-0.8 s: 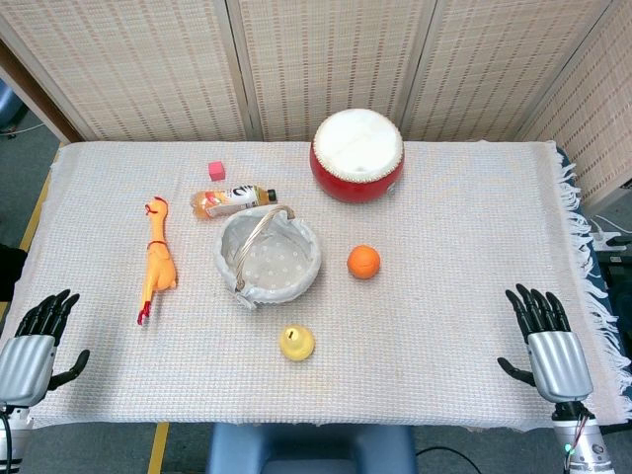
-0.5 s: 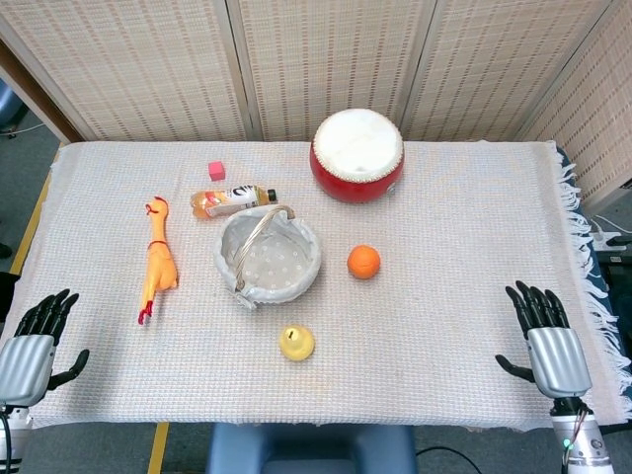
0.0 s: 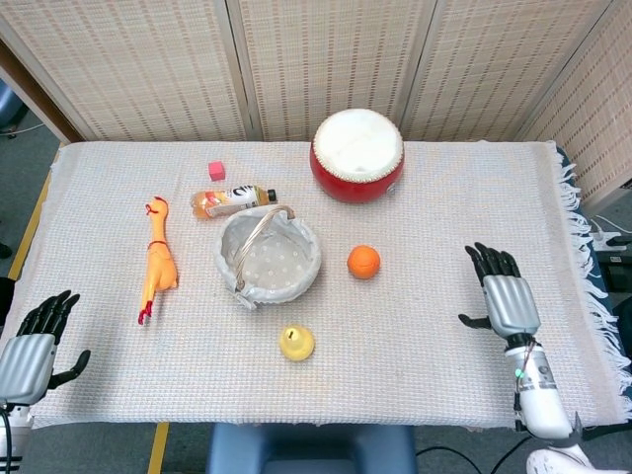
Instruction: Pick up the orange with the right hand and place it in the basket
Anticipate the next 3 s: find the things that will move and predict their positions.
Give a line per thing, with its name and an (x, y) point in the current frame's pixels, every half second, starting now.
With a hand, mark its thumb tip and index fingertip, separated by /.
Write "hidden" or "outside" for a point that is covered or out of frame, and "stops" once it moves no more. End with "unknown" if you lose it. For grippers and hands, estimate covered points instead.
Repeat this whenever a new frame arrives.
orange: (363, 262) (363, 262) (363, 262) (347, 261) (321, 254) (296, 244) (278, 256)
right hand: (460, 316)/(466, 247) (376, 294)/(378, 232) (350, 289)/(354, 232) (333, 279)/(337, 224) (306, 268)/(308, 217) (282, 268)/(281, 211) (284, 274)/(283, 208)

